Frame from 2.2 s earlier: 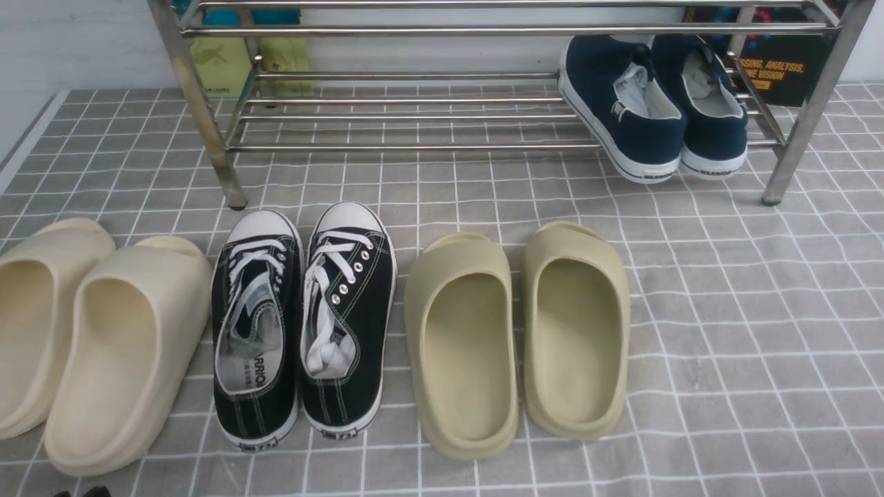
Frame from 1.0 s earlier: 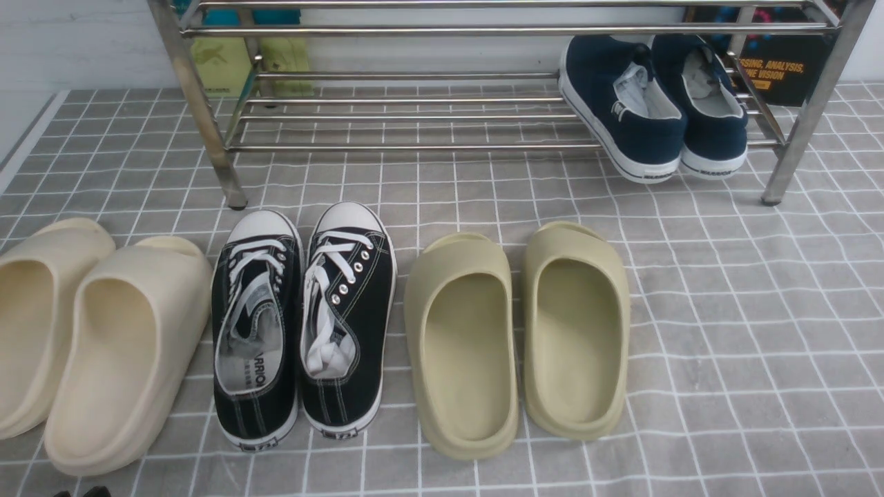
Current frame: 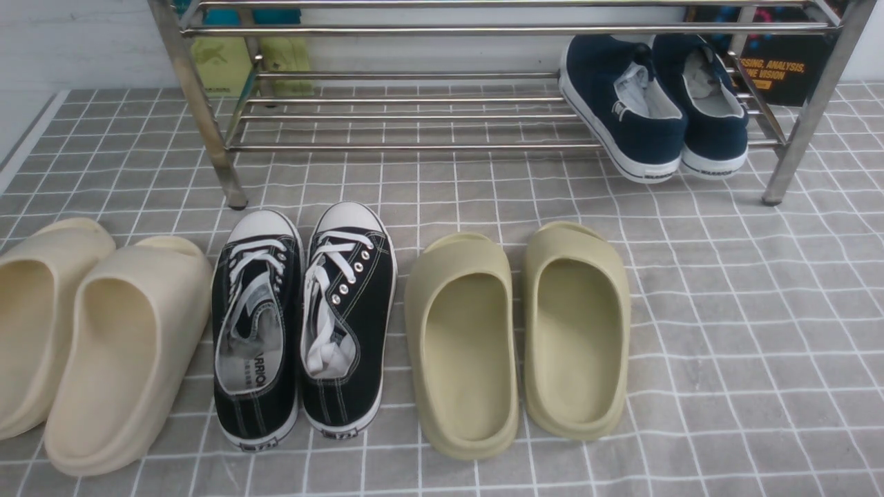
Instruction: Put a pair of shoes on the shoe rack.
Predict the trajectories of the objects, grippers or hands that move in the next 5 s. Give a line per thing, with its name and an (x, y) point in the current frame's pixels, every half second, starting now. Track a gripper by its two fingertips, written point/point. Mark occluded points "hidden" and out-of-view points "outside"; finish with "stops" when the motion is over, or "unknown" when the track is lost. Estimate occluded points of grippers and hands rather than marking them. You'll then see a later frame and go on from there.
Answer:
black canvas sneaker with white laces: (257, 329) (257, 329) (257, 329) (248, 327) (241, 228) (286, 162) (344, 110) (317, 96) (316, 102) stops
robot's left gripper: outside (89, 249)/(89, 249) (232, 331)/(269, 322) (235, 333)/(235, 333) (207, 188)/(207, 188) (290, 124)/(290, 123) (322, 98)/(322, 98) (308, 79)/(314, 77) (283, 71)/(311, 62) (408, 121)/(408, 121) (363, 161)/(363, 161)

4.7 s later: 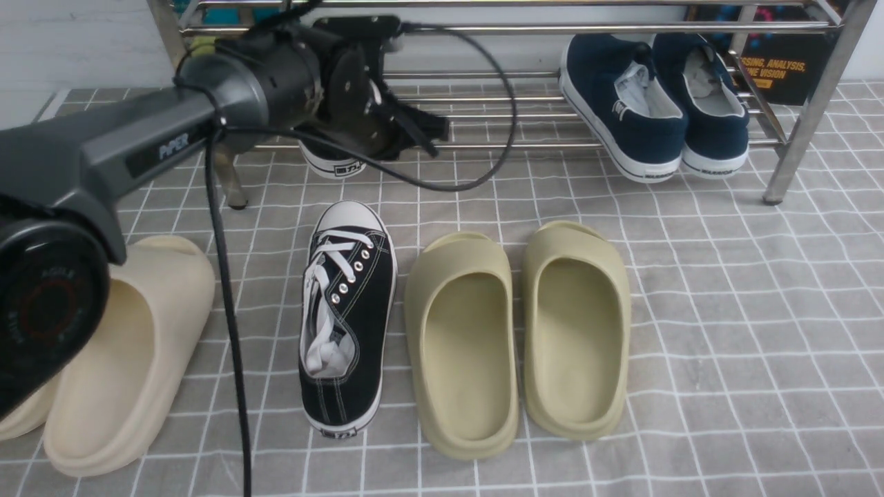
black canvas sneaker with white laces: (347, 319) (347, 319) (347, 319) (347, 319) (347, 318) (348, 318) (367, 249) (386, 180) (405, 112) (391, 106) (381, 104)
robot's left gripper: (406, 147)/(407, 147) (346, 151)/(346, 151) (281, 175)/(282, 175) (298, 299)/(327, 294) (318, 326)/(349, 318) (312, 296)/(363, 284) (335, 308)/(345, 306) (386, 180)/(396, 178) (402, 109)/(410, 107) (384, 85)/(394, 82) (355, 46)/(390, 37)

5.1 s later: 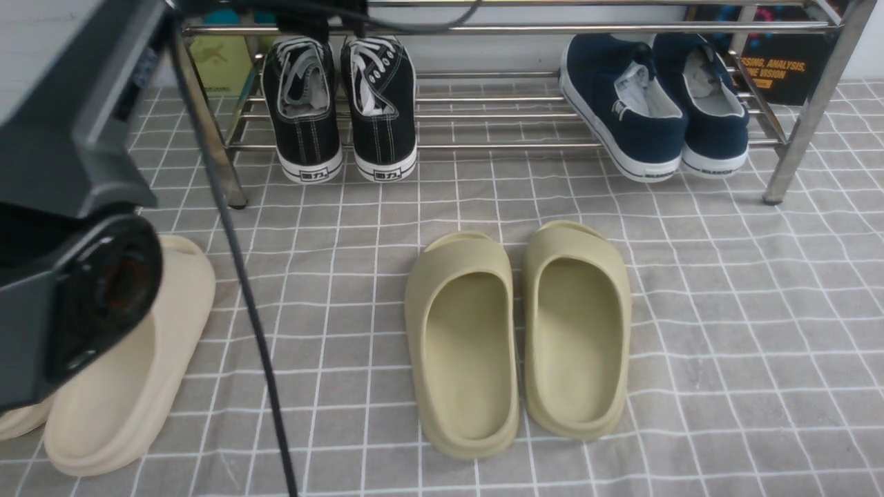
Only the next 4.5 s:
robot's left gripper: (346, 27)/(379, 21) outside outside (70, 306)/(70, 306) (30, 336)/(30, 336) (86, 440)/(87, 440) outside stops

